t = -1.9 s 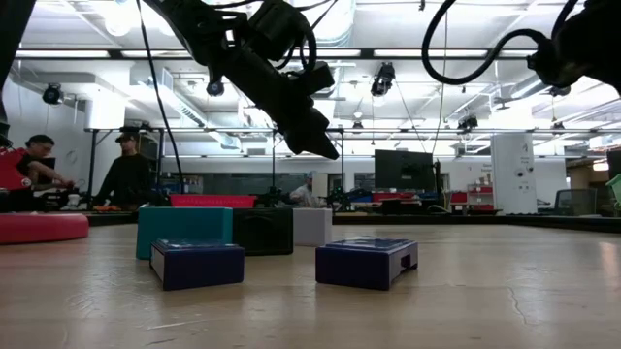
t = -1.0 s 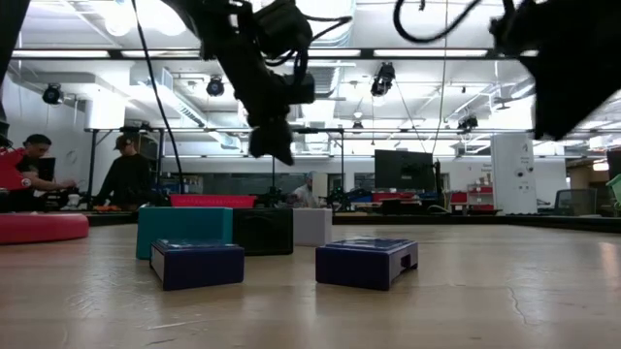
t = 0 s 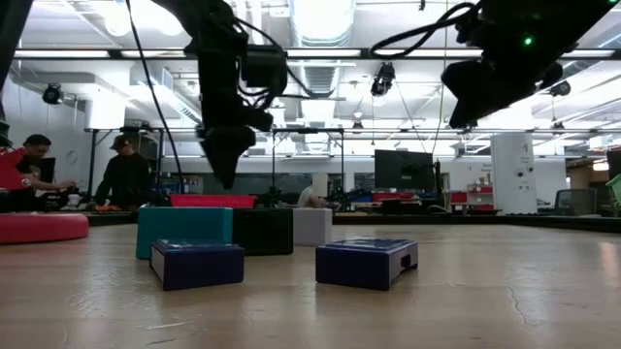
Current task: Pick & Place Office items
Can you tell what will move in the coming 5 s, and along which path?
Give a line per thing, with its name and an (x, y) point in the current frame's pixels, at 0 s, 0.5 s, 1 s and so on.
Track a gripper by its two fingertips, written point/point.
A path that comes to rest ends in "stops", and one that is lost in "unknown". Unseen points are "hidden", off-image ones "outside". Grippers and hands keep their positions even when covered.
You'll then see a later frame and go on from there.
small pale yellow plug adapter: hidden hidden hidden hidden hidden hidden hidden (231, 190) (304, 145) (348, 101) (353, 95)
robot's left gripper: (221, 181)/(227, 188) (191, 190)/(209, 193) (180, 217)/(203, 219) (188, 222)/(213, 223) (189, 223)/(214, 223) (182, 230)/(196, 231) (183, 230)/(197, 231) (219, 207)/(232, 206) (300, 160)/(307, 154) (356, 113)/(355, 109) (357, 111)/(352, 110)

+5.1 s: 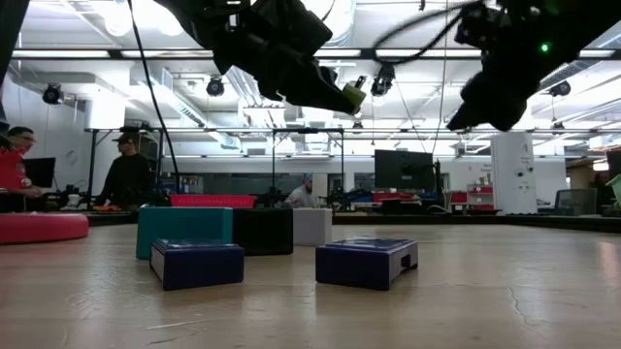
small pale yellow plug adapter: (353, 95) (354, 93) (355, 90) (355, 90) (354, 92) (354, 92) (355, 86) (355, 86) (355, 87) (357, 84) (360, 79)
robot's left gripper: (358, 110)/(352, 109) (360, 106)/(355, 105) (361, 102)/(355, 101) (361, 102)/(355, 101) (361, 103)/(354, 102) (362, 101)/(356, 101) (364, 95)/(356, 93) (364, 95)/(357, 93) (364, 97)/(357, 96) (365, 104)/(356, 101) (360, 113)/(350, 109)
robot's right gripper: (450, 127)/(460, 113) (422, 114)/(432, 103) (378, 99)/(383, 90) (369, 111)/(374, 104) (356, 88)/(361, 83) (353, 83)/(358, 79) (353, 84)/(357, 81) (353, 84)/(357, 82) (354, 85)/(357, 82) (354, 85)/(357, 82) (358, 83)/(362, 80)

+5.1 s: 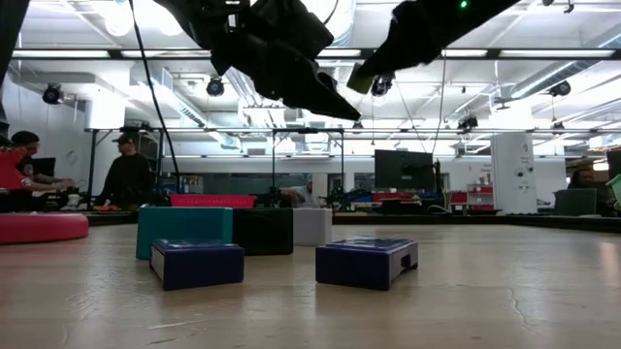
small pale yellow plug adapter: (361, 79) (436, 70) (546, 84) (612, 111) hidden hidden hidden hidden hidden hidden hidden
robot's left gripper: (358, 117)/(348, 113) (352, 122)/(348, 122) (351, 123)/(347, 123) (351, 123)/(347, 123) (351, 123)/(347, 123) (351, 123)/(347, 123) (351, 121)/(347, 120) (276, 129)/(268, 131) (204, 149)/(201, 144) (150, 179)/(173, 175) (146, 187)/(176, 185)
robot's right gripper: (360, 76)/(364, 74) (425, 57)/(426, 69) (560, 83)/(570, 101) outside outside outside outside (485, 83)/(491, 96) (445, 91)/(456, 89) (438, 101)/(448, 96) (437, 99)/(447, 95)

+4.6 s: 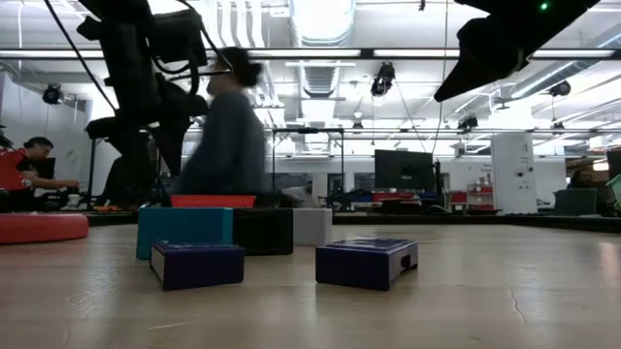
white wall charger: hidden hidden hidden hidden hidden hidden hidden (247, 158) (322, 77) (349, 41) (358, 36)
robot's left gripper: (150, 178)/(176, 175) (144, 191)/(174, 191) (142, 209)/(173, 212) (146, 223)/(176, 226) (149, 230)/(178, 233) (157, 230)/(173, 232) (179, 215)/(192, 215) (251, 168)/(261, 164) (343, 75)/(347, 64) (356, 27)/(355, 17) (377, 25)/(376, 15)
robot's right gripper: (437, 100)/(448, 95) (437, 99)/(447, 95) (437, 99)/(447, 95) (437, 99)/(448, 95) (437, 99)/(447, 95) (436, 98)/(446, 94) (436, 98)/(446, 94) (439, 104)/(448, 102) (434, 101)/(444, 100) (427, 89)/(440, 88) (401, 68)/(414, 66)

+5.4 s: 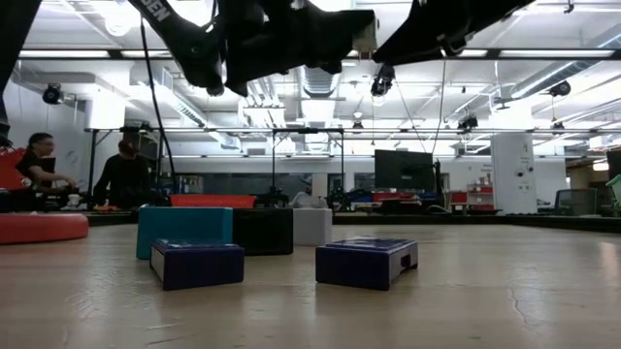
white wall charger: (364, 36) (362, 34) (363, 35) (362, 36) (362, 36) (362, 37) (362, 38) (363, 40) (365, 42) (397, 62) (456, 80)
robot's left gripper: (377, 20)/(373, 12) (376, 18)/(370, 10) (376, 20)/(370, 12) (376, 20)/(371, 12) (376, 20)/(370, 12) (378, 24)/(372, 15) (380, 26)/(374, 16) (391, 24)/(386, 13) (385, 5)/outside outside (274, 37)/(269, 32)
robot's right gripper: (376, 61)/(384, 65) (372, 63)/(377, 69) (363, 43)/(369, 51) (363, 42)/(366, 48) (363, 44)/(366, 47) (364, 44)/(366, 48) (364, 46)/(366, 49) (365, 47)/(367, 51) (366, 51)/(368, 54) (378, 66)/(380, 70) (456, 76)/(456, 88)

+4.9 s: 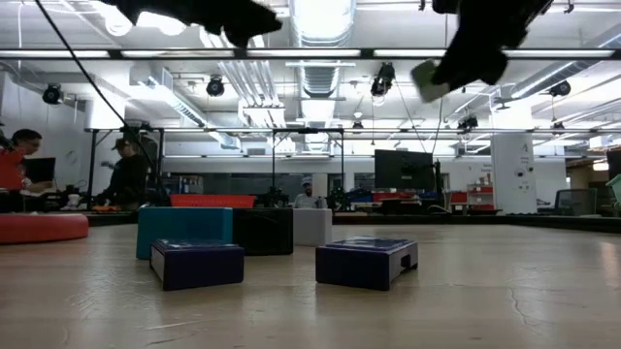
white wall charger: (430, 80) (560, 77) hidden hidden hidden hidden hidden hidden hidden hidden hidden
robot's left gripper: (282, 26)/(275, 18) (258, 63)/(254, 61) (256, 66)/(253, 65) stops
robot's right gripper: (434, 86)/(434, 95) (571, 69)/(579, 80) outside outside outside outside outside outside (554, 82)/(556, 95) (439, 34)/(435, 52) (388, 71)/(385, 82)

